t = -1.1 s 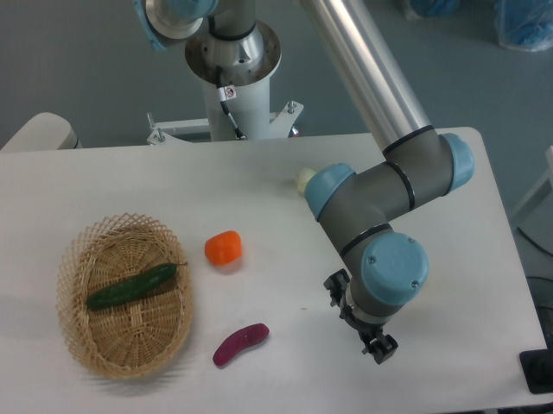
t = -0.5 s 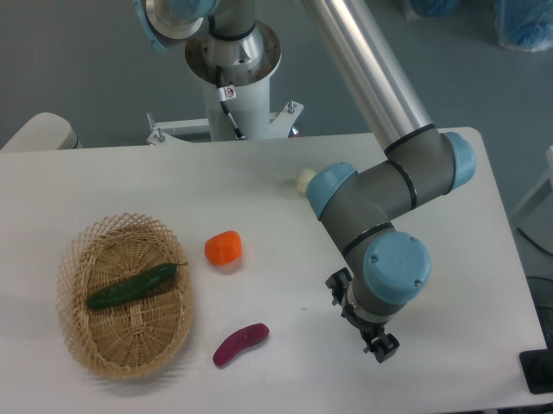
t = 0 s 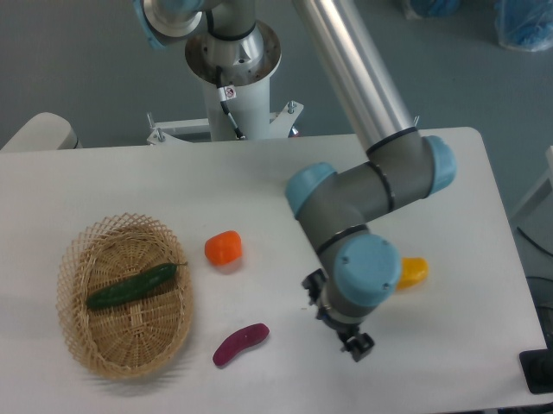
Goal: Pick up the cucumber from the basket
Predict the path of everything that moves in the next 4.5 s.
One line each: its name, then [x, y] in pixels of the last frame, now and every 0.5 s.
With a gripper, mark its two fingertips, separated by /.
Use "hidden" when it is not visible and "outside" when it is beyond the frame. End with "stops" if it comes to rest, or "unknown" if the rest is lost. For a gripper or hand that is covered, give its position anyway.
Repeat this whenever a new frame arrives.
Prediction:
dark green cucumber: [132, 287] [132, 287] [132, 287] [132, 287] [144, 289] [170, 293] [197, 297] [272, 295] [355, 303] [390, 311]
gripper: [348, 345]/[318, 303] [276, 331]/[247, 290] [183, 301]/[155, 261] [141, 294]/[118, 257] [131, 298]/[111, 267] [124, 294]/[118, 285] [167, 311]/[159, 302] [269, 310]/[261, 300] [358, 319]/[350, 308] [388, 330]/[381, 320]

